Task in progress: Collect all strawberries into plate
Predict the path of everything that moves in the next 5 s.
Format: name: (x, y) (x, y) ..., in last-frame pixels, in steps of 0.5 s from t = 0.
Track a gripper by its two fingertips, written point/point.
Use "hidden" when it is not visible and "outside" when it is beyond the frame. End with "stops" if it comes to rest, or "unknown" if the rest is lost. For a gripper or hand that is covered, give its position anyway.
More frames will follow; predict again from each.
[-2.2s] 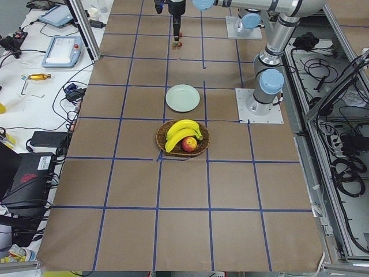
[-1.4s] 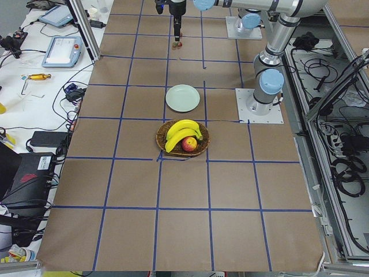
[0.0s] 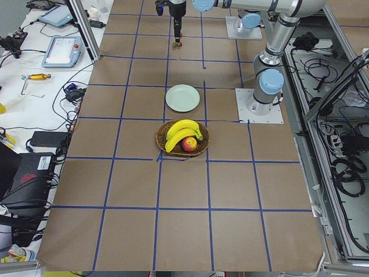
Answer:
red strawberry: (180, 34) hidden hidden hidden hidden hidden (181, 49) (186, 58) (189, 62) stops
robot's right gripper: outside (180, 28)/(181, 20) (183, 38)/(183, 30) (180, 37)/(180, 33) (177, 35)/(177, 32) (172, 37)/(173, 35) (184, 58)/(185, 55) (189, 64)/(190, 60) (181, 55)/(183, 47) (175, 46)/(176, 38) (175, 48)/(176, 40)

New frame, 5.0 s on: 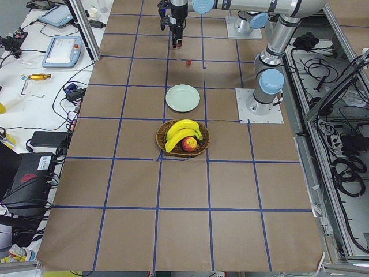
strawberry with green top: (175, 44) (173, 45) (171, 45) (172, 51) (174, 58) (175, 64) stops
dark red leafy strawberry: (179, 44) (179, 44) (179, 44) hidden hidden hidden (179, 44) (180, 44) (182, 50) (184, 57) (186, 63)
robot's right gripper: (175, 48)/(176, 40) (175, 49)/(175, 44) (172, 47)/(172, 44) (175, 59)/(176, 56) (175, 66)/(176, 63) (175, 61)/(177, 53) (178, 47)/(178, 39) (180, 47)/(181, 40) (181, 47)/(181, 44) (175, 46)/(175, 44) (185, 63)/(186, 60)

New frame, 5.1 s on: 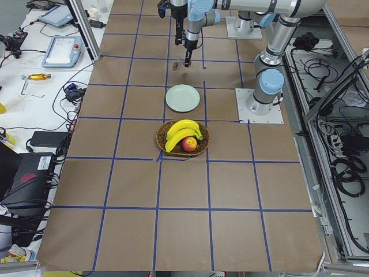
dark red leafy strawberry: (187, 65) (186, 70) (185, 75) (185, 76) (185, 76) (185, 76) (185, 76) (185, 76) (185, 76) (184, 75) (180, 73)
robot's left gripper: (180, 44)/(181, 33) (180, 44)/(181, 33) (180, 44)/(181, 33) (180, 44)/(181, 33) (180, 44)/(181, 33) (180, 45)/(181, 33) (180, 54)/(181, 44) (186, 72)/(186, 62) (187, 79)/(187, 70) (186, 80)/(186, 73) (180, 76)/(181, 72)
robot's right gripper: (186, 66)/(187, 64) (186, 72)/(187, 68) (183, 50)/(184, 42) (181, 13)/(180, 5) outside outside stops

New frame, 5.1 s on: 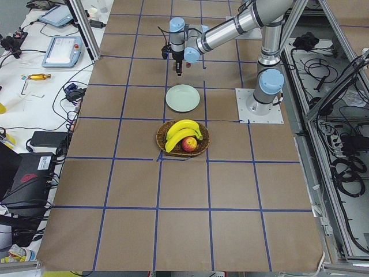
strawberry with green top: (175, 64) (175, 64) (175, 64) (175, 64) (176, 65) (177, 70) (179, 80) (180, 90) (181, 94) stops
dark red leafy strawberry: (179, 73) (184, 84) (190, 95) (192, 101) stops
robot's left gripper: (180, 77)/(180, 73) (184, 91)/(184, 87) (182, 84)/(181, 74) (177, 69)/(174, 59) (178, 70)/(176, 62) (175, 67)/(174, 63) (177, 85)/(176, 82) (183, 96)/(182, 91) (182, 73)/(179, 63) (188, 65)/(183, 57) (192, 68)/(189, 61)

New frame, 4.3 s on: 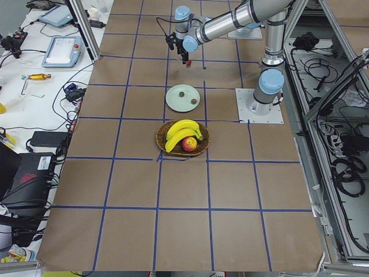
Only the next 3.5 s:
red strawberry: (189, 62) (186, 64) (184, 67) (182, 69) (184, 87) (187, 105) stops
robot's left gripper: (184, 65)/(179, 56) (192, 68)/(188, 60) (189, 65)/(188, 62) (183, 72)/(182, 69) (181, 95)/(181, 92) (183, 102)/(183, 95) (177, 72)/(177, 61) (179, 47)/(179, 35)

